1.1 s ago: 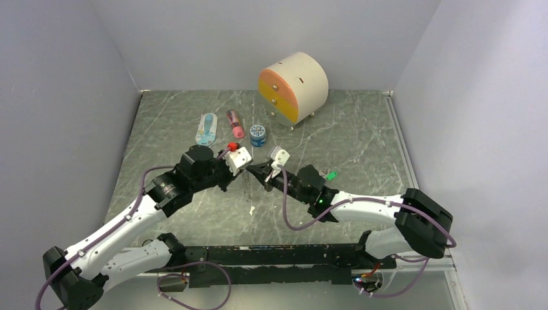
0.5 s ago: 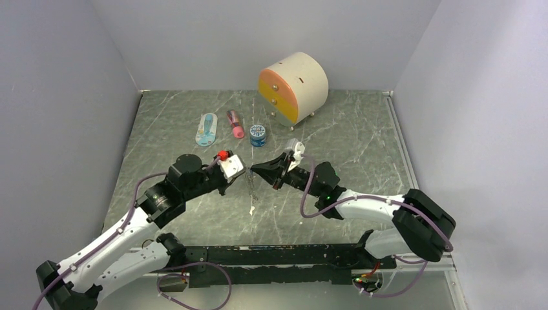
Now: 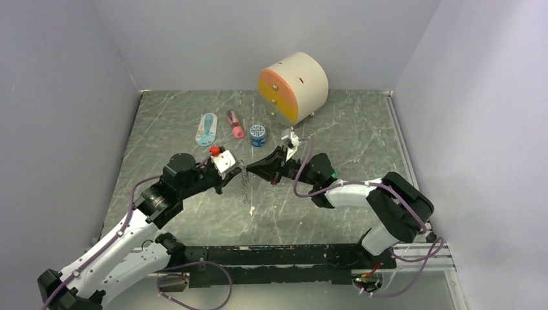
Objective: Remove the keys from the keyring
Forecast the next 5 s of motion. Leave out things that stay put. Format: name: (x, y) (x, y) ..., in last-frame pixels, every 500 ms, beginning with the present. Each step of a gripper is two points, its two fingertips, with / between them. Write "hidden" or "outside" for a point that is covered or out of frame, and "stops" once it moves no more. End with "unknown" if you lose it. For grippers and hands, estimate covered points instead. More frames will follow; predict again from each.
key with blue tag: (248, 173) (252, 174) (255, 175) (256, 176) (256, 176) (256, 176) (256, 175) (258, 175) (278, 174) (307, 171) (314, 170)
robot's left gripper: (241, 169)/(241, 169) (241, 167)/(241, 167) (241, 162)/(245, 168) (246, 166)/(249, 175) (249, 171)/(252, 178) (252, 174)/(253, 177) (252, 175)/(252, 175) (250, 173)/(250, 173) (249, 171)/(249, 171) stops
robot's right gripper: (247, 167)/(247, 167) (245, 166)/(245, 166) (250, 166)/(250, 166) (252, 169)/(252, 169) (251, 171)/(251, 171) (251, 171)/(251, 171) (254, 169)/(254, 169) (259, 166)/(259, 166) (273, 165)/(273, 165) (319, 168)/(319, 167) (321, 162)/(336, 163)

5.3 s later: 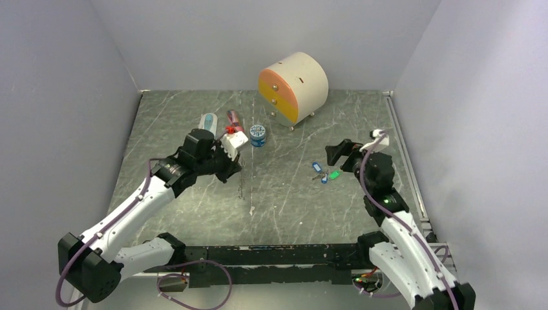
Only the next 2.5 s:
large white keyring: (241, 180) (235, 194) (232, 206) stops
robot's left gripper: (241, 168)/(241, 168) (244, 181)/(244, 181) (246, 169)/(257, 175) (173, 153)/(200, 151) (123, 184)/(151, 179) (126, 189)/(154, 183)
robot's right gripper: (328, 146)/(349, 150) (341, 152)/(363, 151) (369, 158)/(394, 161) (383, 159)/(412, 166) (377, 159)/(406, 167) (374, 160)/(402, 168)

